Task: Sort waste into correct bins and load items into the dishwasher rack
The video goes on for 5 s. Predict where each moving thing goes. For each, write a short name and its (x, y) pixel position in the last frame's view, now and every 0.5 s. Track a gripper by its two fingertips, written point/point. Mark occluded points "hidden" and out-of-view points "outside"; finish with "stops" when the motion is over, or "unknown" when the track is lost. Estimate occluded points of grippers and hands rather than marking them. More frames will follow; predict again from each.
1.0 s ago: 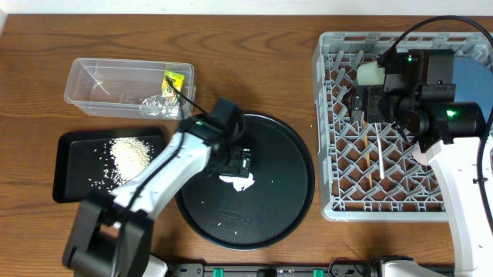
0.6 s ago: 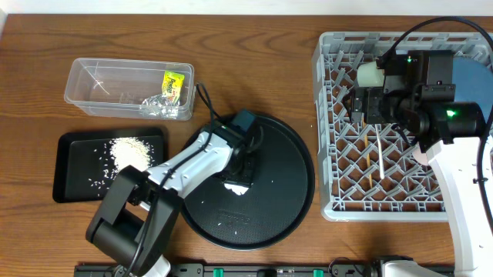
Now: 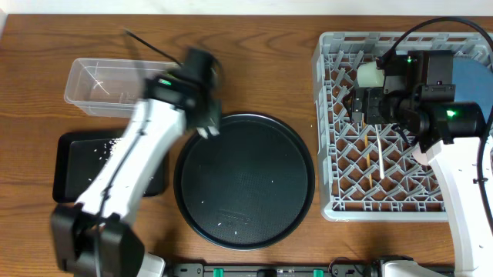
crumpled white napkin: (207, 128) hidden hidden hidden hidden (129, 90) stops
left gripper: (215, 130)/(202, 133) (148, 81)/(136, 94) (155, 75)/(160, 101) (153, 112)/(160, 144) (151, 150)/(160, 187) (149, 187)/(159, 230) stops
right gripper: (352, 120)/(348, 95) (352, 123)/(347, 99) (351, 122)/(349, 95) (358, 155)/(356, 127) (366, 188)/(364, 158) (373, 221)/(371, 189) (377, 211)/(377, 180) (371, 187)/(394, 166) (364, 159)/(413, 151) (358, 162)/(408, 154) (358, 162)/(408, 154)

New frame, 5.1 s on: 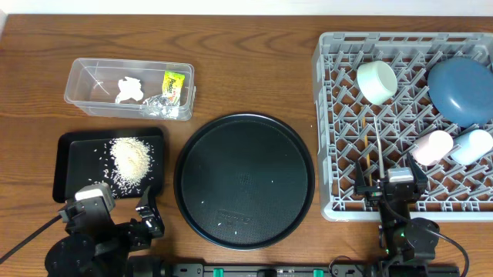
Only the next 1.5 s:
left gripper: (149, 187)/(159, 230) (126, 181)/(160, 194) (110, 173)/(161, 163) (117, 161)/(162, 155)

